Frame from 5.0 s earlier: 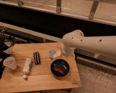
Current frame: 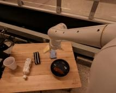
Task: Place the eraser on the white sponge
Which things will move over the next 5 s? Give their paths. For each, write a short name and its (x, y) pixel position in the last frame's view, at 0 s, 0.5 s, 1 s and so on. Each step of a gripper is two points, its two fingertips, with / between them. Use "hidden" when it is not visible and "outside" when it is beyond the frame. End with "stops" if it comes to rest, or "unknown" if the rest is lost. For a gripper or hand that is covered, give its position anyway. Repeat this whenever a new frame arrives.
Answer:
robot's right gripper: (45, 54)/(61, 50) (44, 54)/(59, 50) (42, 54)/(58, 50) (41, 54)/(57, 50) (40, 54)/(55, 50) (40, 54)/(54, 49) (38, 55)/(52, 49) (35, 56)/(49, 50) (34, 57)/(49, 52) (34, 58)/(48, 53) (34, 59)/(48, 54)

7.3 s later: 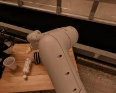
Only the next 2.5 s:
robot's right gripper: (28, 55)/(42, 50) (27, 54)/(40, 50) (27, 55)/(41, 51) (27, 56)/(41, 52) (28, 57)/(42, 54) (29, 59)/(42, 56)

